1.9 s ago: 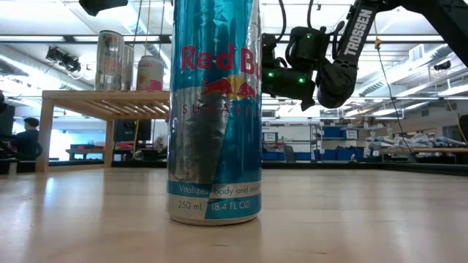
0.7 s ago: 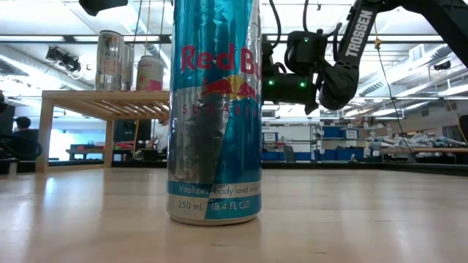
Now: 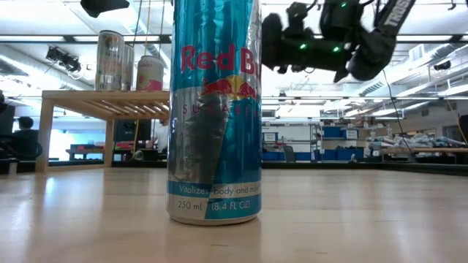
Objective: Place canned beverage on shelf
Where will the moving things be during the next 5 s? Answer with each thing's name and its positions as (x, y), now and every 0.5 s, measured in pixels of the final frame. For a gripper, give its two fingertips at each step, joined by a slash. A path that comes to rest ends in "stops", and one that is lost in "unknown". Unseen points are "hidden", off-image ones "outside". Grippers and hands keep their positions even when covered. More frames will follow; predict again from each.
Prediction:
robot's left gripper: (129, 5)/outside (128, 8)/outside (137, 14)/outside (158, 13)/outside (172, 11)/outside (190, 23)/(189, 1) (191, 27)/(193, 8) (192, 25)/(191, 4) (191, 26)/(194, 4) (191, 25)/(194, 7) (186, 31)/(194, 18)
robot's right gripper: (234, 36)/(244, 52) (298, 8)/(297, 32) (326, 41)/(320, 64) (324, 48)/(319, 69) stops

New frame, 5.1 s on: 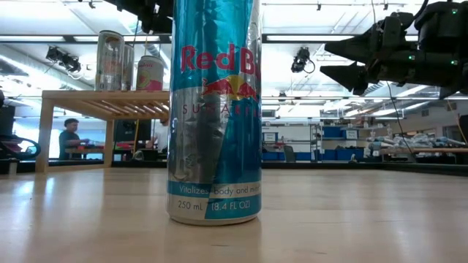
robot's left gripper: (186, 30)/(194, 17) (185, 31)/(192, 19) (204, 21)/(207, 6) (214, 26)/(217, 11) (222, 38)/(224, 22) (224, 49)/(226, 35) (226, 56)/(228, 42) (224, 57)/(227, 46) (223, 57)/(226, 49) (218, 59)/(224, 52) (212, 57)/(218, 50)

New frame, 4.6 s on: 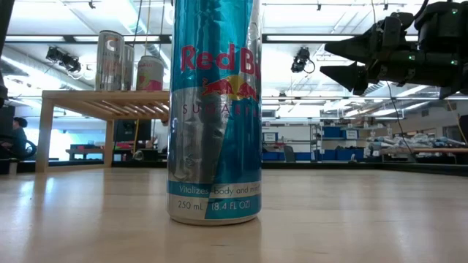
pink and white can: hidden hidden hidden hidden (147, 53) (146, 56) (148, 63) (147, 66) stops
robot's left gripper: (216, 59)/(221, 52) (210, 55)/(216, 48) (185, 52)/(195, 47) (161, 43)/(175, 40) (145, 39)/(162, 38) (138, 45)/(155, 46) (143, 54)/(160, 53) (142, 54)/(159, 54) (140, 56)/(159, 55) stops

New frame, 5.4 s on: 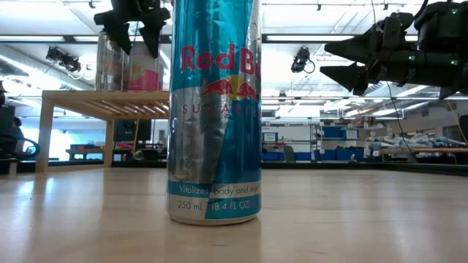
robot's left gripper: (133, 55)/(156, 57) (137, 53)/(158, 54) (146, 40)/(165, 40) (166, 44)/(181, 42) (167, 55)/(182, 55) (161, 59)/(177, 60) (171, 57)/(186, 58) (178, 31)/(185, 29) (170, 22)/(174, 12) (167, 1)/outside outside
robot's right gripper: (324, 49)/(319, 70) (324, 49)/(319, 70) (324, 49)/(319, 70) (324, 49)/(319, 70) (324, 49)/(319, 70) (324, 49)/(319, 70) (324, 49)/(319, 70) (324, 49)/(319, 71) (339, 39)/(319, 63) (332, 28)/(318, 54) outside/(309, 27)

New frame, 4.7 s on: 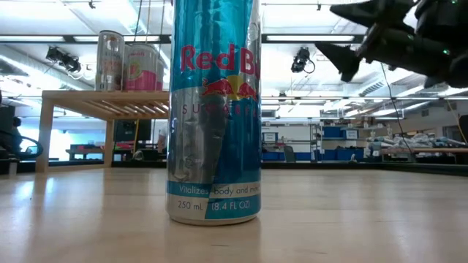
blue Red Bull can: (215, 108) (215, 108) (215, 108) (215, 108) (215, 108) (215, 108) (214, 108) (212, 107) (211, 107) (154, 79) (165, 47)
robot's right gripper: (329, 11)/(314, 45) outside/(307, 20) outside/(297, 27) outside/(298, 18) outside/(270, 13) outside/(243, 9) outside/(204, 51) outside/(205, 38) outside/(202, 42) outside/(158, 40) outside/(170, 24)

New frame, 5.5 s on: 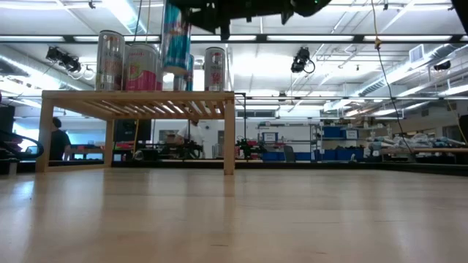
blue Red Bull can: (176, 37) (176, 44) (175, 51) (175, 58) (176, 62) stops
robot's right gripper: (172, 1)/(179, 17) (182, 11)/(188, 24) (166, 22)/(173, 35) (168, 27)/(175, 39) (168, 29)/(175, 41) (171, 34)/(179, 47) (169, 32)/(177, 45) (169, 25)/(177, 39) outside outside outside

